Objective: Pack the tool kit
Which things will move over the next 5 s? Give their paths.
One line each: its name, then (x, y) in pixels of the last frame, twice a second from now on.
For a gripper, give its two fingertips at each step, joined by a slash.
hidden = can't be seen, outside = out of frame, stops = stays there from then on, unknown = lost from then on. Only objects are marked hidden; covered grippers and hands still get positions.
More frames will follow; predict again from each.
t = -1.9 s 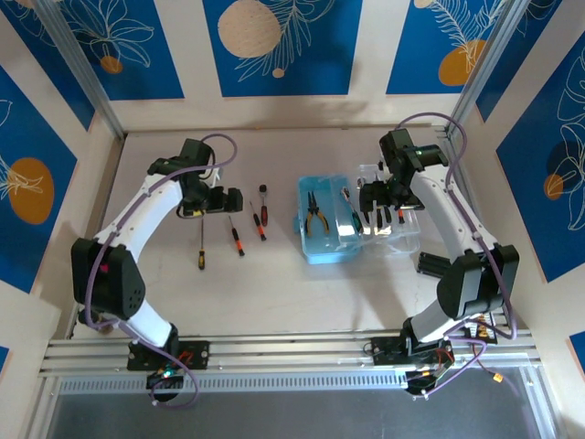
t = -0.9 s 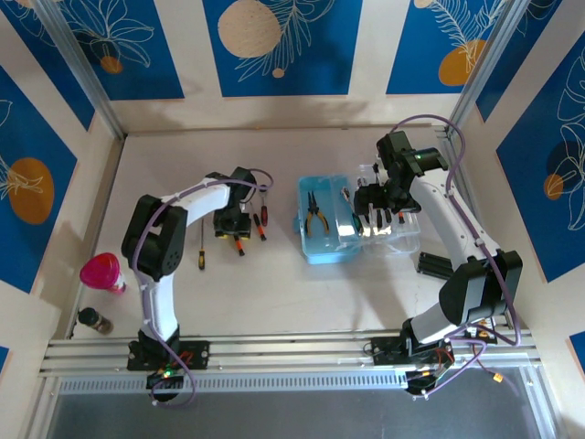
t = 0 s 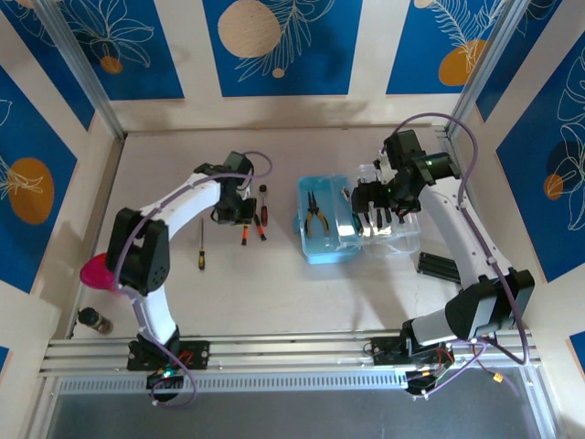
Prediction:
orange and black screwdriver: (247, 222) (286, 185) (302, 173) (307, 173) (331, 179) (404, 190) (409, 203) (409, 208) stops
robot's left gripper: (245, 224)/(246, 224) (287, 179)/(287, 179) (303, 174)/(304, 174) (305, 174)/(305, 174) (260, 185)/(287, 180) (206, 206)/(238, 203) (209, 212)/(241, 209) (212, 212)/(244, 208) (213, 214)/(244, 211) (217, 212)/(249, 212) (239, 196)/(268, 201)
robot's right gripper: (361, 208)/(396, 206) (321, 191)/(347, 189) (304, 190)/(316, 189) (301, 192)/(303, 192) (327, 195)/(329, 195) (406, 212)/(408, 213) (414, 218)/(416, 218) (408, 219)/(414, 219) (404, 219)/(418, 218) (385, 215)/(421, 212) (378, 215)/(414, 212)

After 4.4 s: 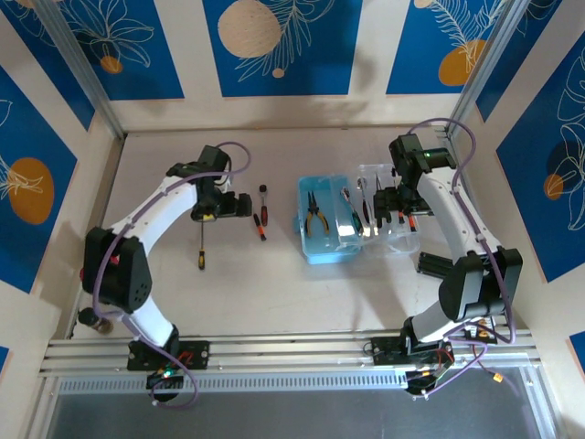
red and black ratchet wrench: (263, 206) (263, 206) (263, 207) (263, 208) (263, 209) (268, 210) (273, 210) (284, 205) (292, 201) (295, 201) (314, 207)
robot's left gripper: (213, 216)/(245, 214) (237, 194)/(267, 198) (251, 185)/(276, 189) (261, 192)/(273, 194) (265, 194)/(269, 195) (260, 200)/(264, 201) (271, 193)/(275, 193) (289, 185)/(292, 183) (295, 183)/(298, 181) (297, 182)/(300, 181) (280, 187)/(302, 179)
robot's right gripper: (386, 216)/(423, 213) (379, 215)/(415, 212) (373, 215)/(408, 211) (373, 215)/(408, 212) (373, 217)/(408, 213) (373, 219)/(408, 216) (356, 210)/(389, 209) (305, 205)/(332, 203) (282, 208)/(302, 209) (291, 211)/(291, 211) (303, 214)/(306, 214)

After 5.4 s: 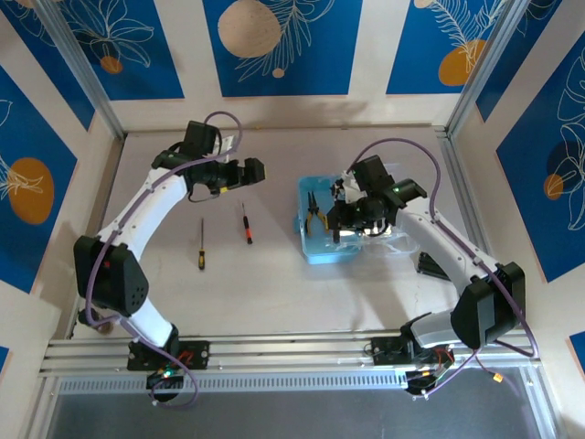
red and black ratchet wrench: (336, 214) (353, 211) (356, 209) (351, 212) stops
yellow and black screwdriver: (202, 244) (202, 244) (202, 244) (202, 244) (202, 244) (202, 244) (202, 244) (206, 241) (210, 237) (247, 211) (300, 174)
robot's left gripper: (237, 185)/(263, 178) (207, 214)/(239, 212) (205, 217)/(237, 214) (205, 217)/(238, 214) (206, 217)/(238, 215) (206, 219)/(238, 218) (183, 243)/(210, 240) (195, 257)/(208, 255) (202, 256)/(204, 255) (240, 205)/(241, 205) (302, 189)/(302, 188)
robot's right gripper: (331, 225)/(334, 225) (356, 220)/(359, 220) (356, 216)/(359, 216) (347, 224)/(351, 223) (347, 220)/(351, 219) (337, 216)/(361, 212) (331, 214)/(363, 207) (330, 214)/(362, 207) (331, 215)/(363, 207) (324, 210)/(356, 204) (310, 191)/(329, 190)

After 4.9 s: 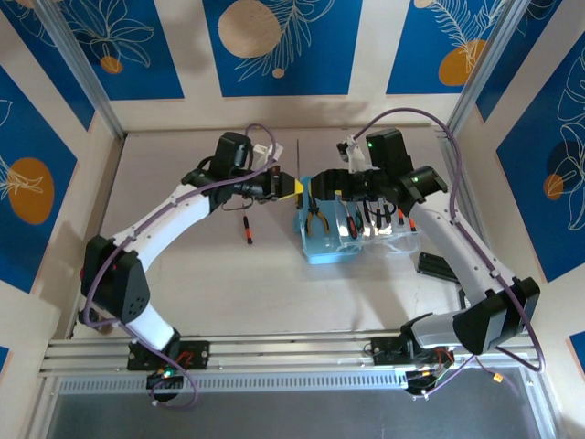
yellow and black screwdriver: (299, 176) (307, 168) (310, 168) (339, 171) (367, 181) (379, 201) (379, 202) (377, 205) stops
robot's left gripper: (299, 190)/(299, 190) (308, 183)/(309, 183) (313, 185)/(314, 185) (298, 190)/(314, 182) (235, 191)/(260, 184) (229, 206)/(256, 199) (229, 206)/(256, 200) (222, 222)/(251, 217) (233, 241)/(256, 240) (234, 238)/(246, 239) (242, 236)/(243, 236)
robot's right gripper: (311, 189)/(332, 189) (301, 204)/(313, 204) (305, 199)/(307, 199) (326, 196)/(329, 196) (370, 207)/(373, 208) (377, 219)/(381, 219) (375, 218)/(387, 219) (366, 211)/(397, 213) (356, 214)/(390, 213) stops

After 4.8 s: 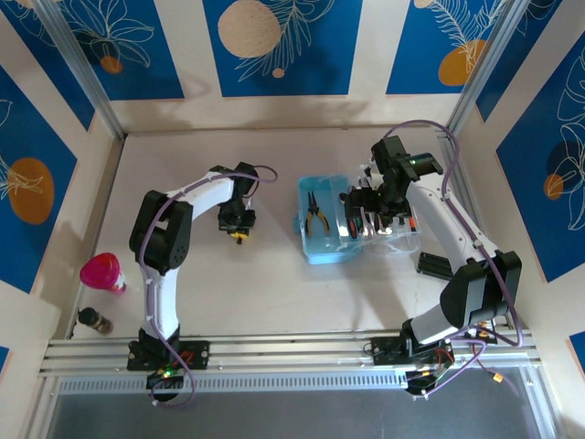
orange and black screwdriver: (240, 224) (260, 212) (298, 181) (316, 181) (329, 179) (373, 178) (403, 190) (399, 197) (396, 198) (391, 202) (391, 202)
robot's left gripper: (241, 237)/(243, 237) (259, 227)/(260, 227) (298, 197)/(298, 197) (316, 200)/(316, 200) (317, 201)/(320, 200) (252, 191)/(278, 187) (231, 210)/(260, 208) (233, 211)/(262, 209) (233, 214)/(262, 211) (235, 214)/(263, 212) (242, 221)/(270, 220)
robot's right gripper: (354, 215)/(388, 214) (350, 209)/(383, 209) (333, 181)/(355, 186) (315, 178)/(330, 182) (316, 180)/(316, 180) (377, 181)/(378, 181) (403, 193)/(404, 193) (397, 195)/(399, 195) (393, 196)/(400, 195) (384, 196)/(413, 197) (394, 236)/(428, 251)

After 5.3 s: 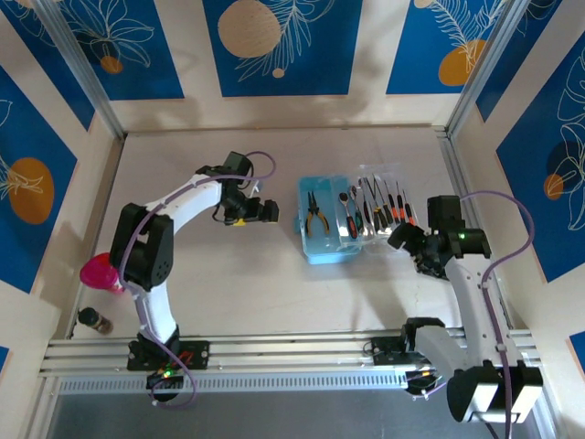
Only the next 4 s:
orange and black screwdriver: (409, 209) (409, 209) (409, 209) (409, 211) (404, 211) (394, 209) (374, 205) hidden hidden
red and black ratchet wrench: (349, 216) (349, 216) (349, 216) (349, 216) (345, 215) (338, 213) (327, 212) hidden hidden
yellow and black screwdriver: (376, 206) (376, 206) (376, 206) (376, 206) (372, 204) (362, 201) (343, 197) (316, 202) hidden
orange and black screwdriver: (391, 202) (391, 202) (391, 202) (391, 202) (387, 202) (377, 200) (358, 197) hidden hidden
blue toolbox with clear lid: (356, 215) (356, 215) (356, 215) (356, 215) (352, 214) (346, 213) (341, 210) (327, 209) (321, 214)
robot's left gripper: (246, 224)/(274, 222) (251, 223)/(278, 221) (251, 222)/(279, 220) (251, 222)/(279, 220) (258, 227)/(285, 224) stops
robot's right gripper: (398, 243)/(426, 263) (404, 260)/(418, 278) (413, 251)/(420, 263) (413, 249)/(417, 255) (413, 249)/(413, 249) (408, 243)/(408, 243) (400, 226)/(400, 226) (351, 223)/(351, 223) (332, 220)/(356, 221)

